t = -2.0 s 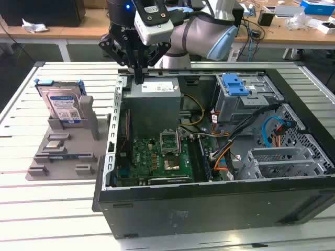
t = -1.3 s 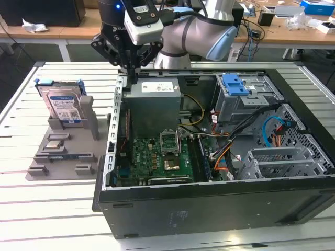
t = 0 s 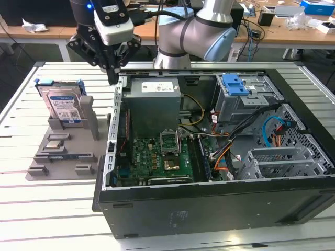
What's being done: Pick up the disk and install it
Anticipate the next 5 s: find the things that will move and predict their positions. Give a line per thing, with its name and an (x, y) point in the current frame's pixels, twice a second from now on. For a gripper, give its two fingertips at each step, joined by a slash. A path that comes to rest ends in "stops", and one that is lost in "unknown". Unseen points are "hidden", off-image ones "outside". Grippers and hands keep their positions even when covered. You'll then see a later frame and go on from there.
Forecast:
gripper: (115, 83)/(114, 83) (104, 83)/(103, 83) (91, 83)/(90, 83) (85, 83)/(85, 83) (80, 83)/(79, 83) (74, 83)/(74, 83) (68, 84)/(68, 84) (64, 84)/(64, 84) (58, 84)/(57, 84) (53, 84)/(53, 84) (47, 84)/(47, 84)

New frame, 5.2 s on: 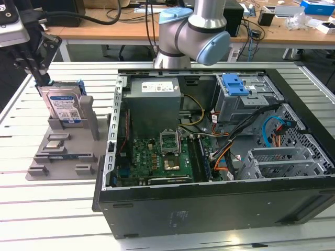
gripper: (45, 84)/(45, 84) (39, 84)/(39, 84) (35, 82)/(35, 82) (31, 82)/(30, 82) (28, 82)/(28, 82) (25, 82)/(25, 82) (27, 80)/(27, 80) stops

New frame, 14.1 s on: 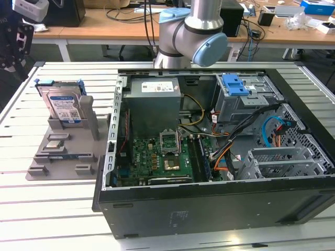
gripper: (23, 79)/(23, 79) (23, 79)/(22, 80) (22, 80)/(22, 80) (22, 80)/(22, 80) (21, 80)/(21, 80) (21, 80)/(21, 80) (21, 80)/(21, 80) (24, 76)/(18, 84) (26, 72)/(15, 86) (28, 71)/(18, 85) (33, 68)/(24, 82)

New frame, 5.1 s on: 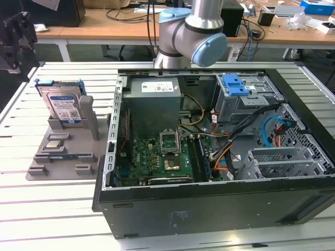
gripper: (34, 68)/(25, 82) (37, 67)/(28, 81) (40, 68)/(32, 81) (43, 67)/(35, 81) (47, 67)/(39, 80) (48, 69)/(42, 82) (51, 70)/(46, 83) (53, 72)/(48, 85) (52, 76)/(47, 88) (53, 79)/(48, 91) (55, 82)/(50, 94)

